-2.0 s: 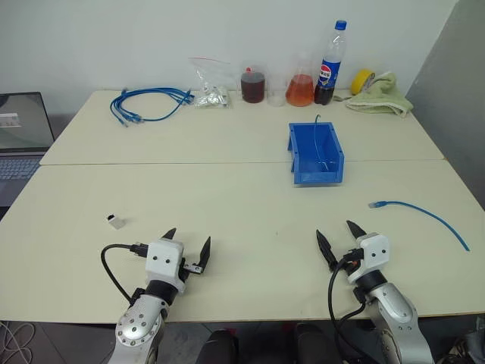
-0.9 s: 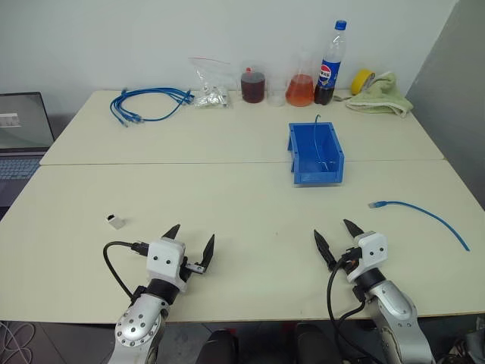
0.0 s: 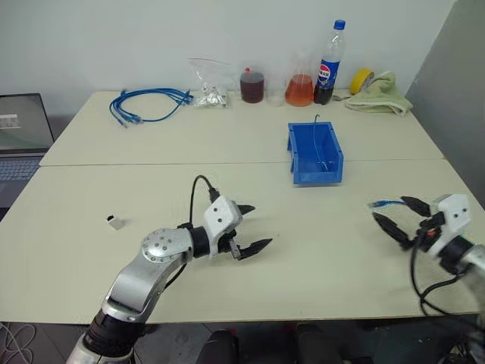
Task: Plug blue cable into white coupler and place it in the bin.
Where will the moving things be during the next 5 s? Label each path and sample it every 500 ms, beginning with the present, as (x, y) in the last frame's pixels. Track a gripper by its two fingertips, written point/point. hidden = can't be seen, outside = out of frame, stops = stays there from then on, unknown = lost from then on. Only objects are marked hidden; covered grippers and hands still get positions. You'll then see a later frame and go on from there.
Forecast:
short blue ethernet cable: (425, 212) (425, 212) (425, 213) (391, 218) (339, 223) (302, 227) (294, 227) stops
left gripper: (255, 208)/(273, 239) (276, 211)/(291, 246) (279, 211)/(294, 246) (262, 221)/(276, 256) (232, 239)/(245, 272) (214, 243)/(228, 273) (210, 240)/(226, 270) (211, 236)/(228, 264) (222, 231)/(241, 255) (231, 227)/(249, 249) (238, 238)/(243, 245)
right gripper: (372, 212)/(401, 197) (411, 212)/(433, 198) (409, 214)/(418, 208) (377, 217)/(381, 214) (327, 221)/(331, 218) (291, 226)/(294, 223) (283, 228)/(285, 223) (283, 237)/(282, 212) (282, 262)/(289, 227) (285, 268)/(296, 236) (284, 264)/(296, 233)

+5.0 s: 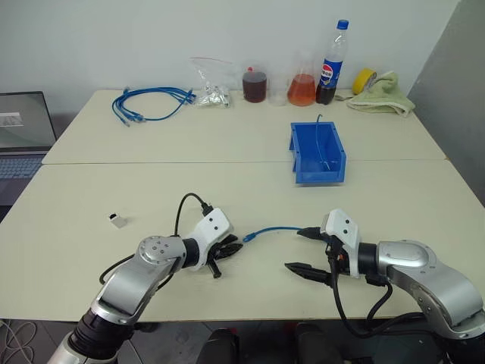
short blue ethernet cable: (294, 229) (300, 224) (312, 200) (329, 199) (337, 201) (339, 200) (338, 199) (336, 200) (336, 201) (338, 202) (341, 199)
left gripper: (238, 238)/(243, 245) (245, 240)/(249, 243) (252, 220)/(255, 224) (259, 219)/(262, 224) (261, 221)/(264, 227) (263, 222)/(267, 228) (265, 221)/(268, 227) (266, 224)/(269, 230) (266, 225)/(269, 231) (259, 225)/(266, 248) (253, 223)/(263, 256)
right gripper: (284, 264)/(296, 233) (281, 275)/(292, 238) (284, 276)/(296, 249) (282, 239)/(292, 217) (272, 229)/(280, 206) (269, 226)/(274, 207) (268, 223)/(270, 214) (268, 222)/(270, 216) (268, 223)/(270, 217) (271, 225)/(273, 219) (274, 222)/(276, 217)

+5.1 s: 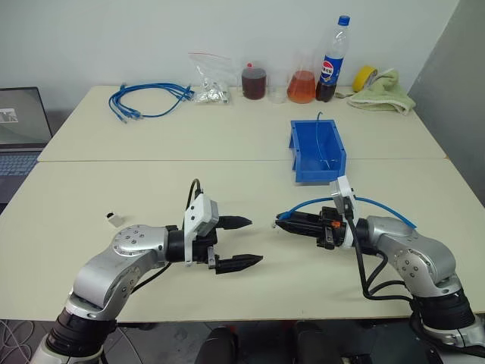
white coupler: (114, 219) (115, 219) (117, 219) (114, 219) (114, 219) (114, 220) (115, 222) (131, 228) (179, 242) (191, 233) (192, 233)
left gripper: (252, 222)/(263, 257) (231, 225)/(247, 257) (167, 238)/(198, 258) (103, 246)/(141, 254) (92, 233)/(128, 238) (95, 218)/(129, 224) (110, 214)/(135, 220) (131, 223)/(145, 225) (178, 237)/(191, 238) (189, 227)/(202, 228) (187, 226)/(211, 228)

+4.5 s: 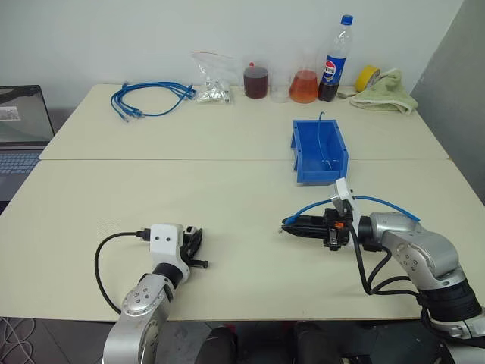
left gripper: (189, 227)/(202, 228) (187, 226)/(211, 228) (185, 226)/(218, 229) (179, 227)/(211, 235) (181, 228)/(211, 241) (177, 231)/(201, 251) (169, 225)/(185, 252) (186, 224)/(192, 256) (186, 219)/(190, 251) (192, 222)/(194, 250) (196, 231)/(202, 245)
right gripper: (281, 227)/(283, 221) (281, 227)/(283, 221) (281, 227)/(283, 221) (281, 227)/(283, 221) (281, 229)/(283, 222) (282, 234)/(284, 227) (280, 237)/(281, 230) (274, 238)/(274, 231) stops

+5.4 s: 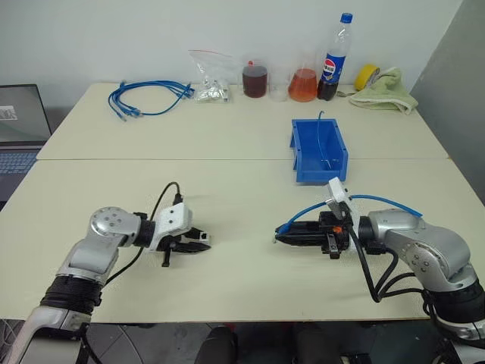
short blue ethernet cable: (343, 198) (342, 205) (324, 206) (302, 207) (298, 207) (296, 205) (293, 208) (293, 207) (288, 210) (283, 212) (314, 185)
white coupler: (205, 239) (239, 246) (242, 246) (242, 246) (242, 246) (242, 246) (242, 246) (243, 249) (241, 252) (237, 254) (257, 218)
left gripper: (206, 234)/(211, 247) (240, 240)/(245, 255) (242, 240)/(247, 254) (242, 240)/(247, 254) (242, 240)/(247, 254) (242, 240)/(247, 254) (242, 240)/(247, 254) (243, 242)/(248, 256) (241, 245)/(246, 259) (237, 246)/(244, 268) (223, 228)/(231, 258)
right gripper: (275, 237)/(276, 230) (273, 239)/(274, 231) (260, 237)/(261, 231) (246, 241)/(247, 234) (243, 239)/(245, 233) (243, 239)/(244, 232) (240, 243)/(242, 236) (240, 245)/(242, 238) (238, 248)/(239, 241) (233, 251)/(235, 244) (254, 214)/(256, 208)

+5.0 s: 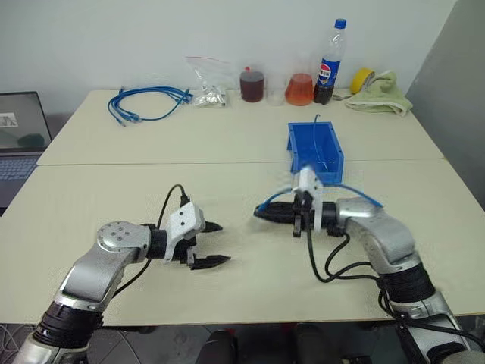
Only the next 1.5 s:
short blue ethernet cable: (314, 185) (369, 141) (355, 129) (340, 125)
white coupler: (257, 218) (296, 171) (307, 164) (311, 164)
left gripper: (223, 228)/(231, 258) (255, 173)/(274, 198) (266, 176)/(285, 201) (268, 178)/(286, 204)
right gripper: (254, 214)/(256, 208) (299, 164)/(302, 158) (311, 152)/(312, 149) (324, 124)/(347, 117)

